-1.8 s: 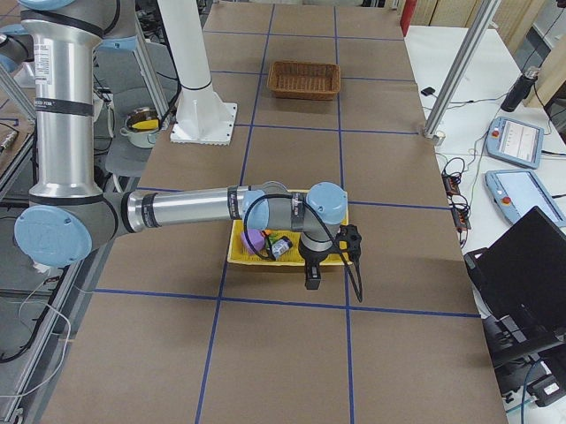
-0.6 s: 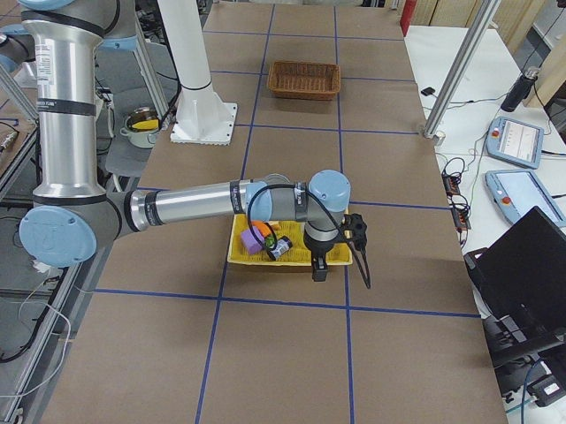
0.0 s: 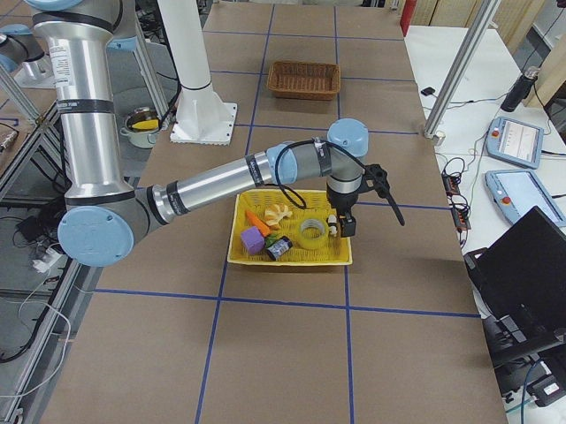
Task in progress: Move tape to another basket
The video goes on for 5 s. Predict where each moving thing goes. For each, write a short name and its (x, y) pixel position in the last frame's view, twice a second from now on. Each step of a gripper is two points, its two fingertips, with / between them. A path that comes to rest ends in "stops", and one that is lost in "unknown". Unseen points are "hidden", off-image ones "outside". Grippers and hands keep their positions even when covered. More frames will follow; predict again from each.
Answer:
yellow tape roll: (311, 234) (311, 234) (311, 234) (311, 234) (311, 234) (311, 234) (311, 234) (316, 217) (326, 190) (333, 162) (325, 127)
robot's left gripper: outside outside outside outside/(325, 1) outside/(324, 1) outside/(325, 1) outside/(325, 1) outside/(325, 1) outside/(328, 2) (337, 5)/(335, 11) (336, 21)/(337, 23)
robot's right gripper: (335, 204)/(345, 230) (329, 193)/(339, 216) (322, 207)/(333, 229) (317, 219)/(330, 240) (312, 228)/(325, 249) (307, 232)/(320, 252) (310, 235)/(318, 247) (320, 231)/(323, 236) (332, 200)/(335, 205) (340, 161)/(342, 167) (329, 133)/(330, 138)

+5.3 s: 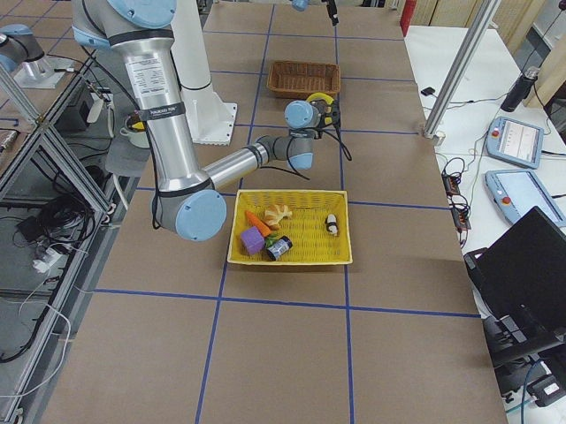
yellow tape roll: (320, 109) (303, 78) (293, 62) (288, 58) (285, 56) (283, 56) (282, 57) (281, 57) (281, 58) (281, 58) (289, 56)
robot's left gripper: (332, 28)/(334, 26) (326, 34)/(331, 23) (314, 49)/(321, 31) (304, 48)/(313, 27) (293, 51)/(303, 31) (286, 56)/(296, 37) (283, 59)/(293, 41) (282, 60)/(292, 43) (283, 60)/(291, 45) (284, 56)/(287, 51) (283, 56)/(286, 52)
robot's right gripper: (320, 119)/(320, 124) (304, 92)/(304, 97) (293, 75)/(294, 80) (286, 66)/(287, 71) (284, 67)/(284, 72) (284, 67)/(284, 72) (283, 68)/(283, 74) (281, 68)/(282, 73) (281, 67)/(281, 72) (280, 61)/(281, 83) (279, 72)/(281, 95)

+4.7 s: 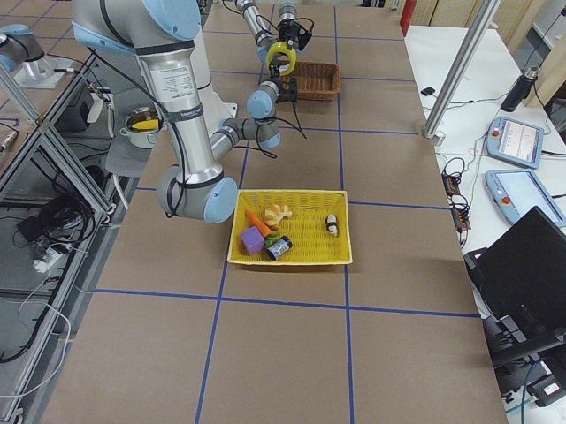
yellow tape roll: (281, 58) (295, 55) (309, 51) (323, 48) (322, 48) (330, 40) (331, 39) (320, 50) (310, 61) (304, 73) (304, 82)
robot's left gripper: (284, 56)/(286, 51) (290, 57)/(292, 53) (314, 55)/(317, 52) (324, 52)/(326, 50) (322, 54)/(323, 53) (327, 50)/(327, 49) (334, 39)/(333, 39) (316, 41)/(315, 43) (300, 63)/(299, 66) (300, 78)/(299, 80) (303, 75)/(299, 83)
robot's right gripper: (279, 64)/(280, 86) (288, 82)/(290, 105) (321, 114)/(326, 138) (355, 148)/(365, 172) (372, 178)/(387, 201) (381, 204)/(400, 226) (384, 217)/(404, 240) (366, 229)/(386, 252) (329, 255)/(346, 282) (315, 263)/(328, 292) (314, 262)/(326, 291)

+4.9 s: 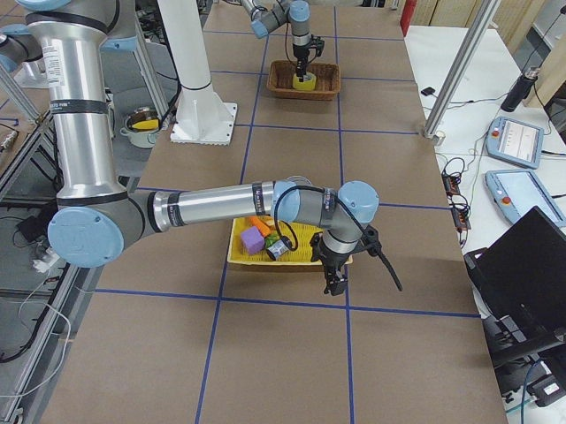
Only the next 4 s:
robot's left gripper: (302, 78)/(300, 83) (311, 64)/(306, 75) (329, 31)/(324, 41) outside/(329, 7) outside outside outside/(322, 1) stops
robot's right gripper: (314, 262)/(327, 291) (311, 263)/(323, 292) (312, 265)/(324, 294) (315, 260)/(328, 289) (305, 279)/(314, 311) (303, 289)/(307, 323) (315, 271)/(318, 303) (317, 261)/(321, 292) (314, 262)/(318, 293)

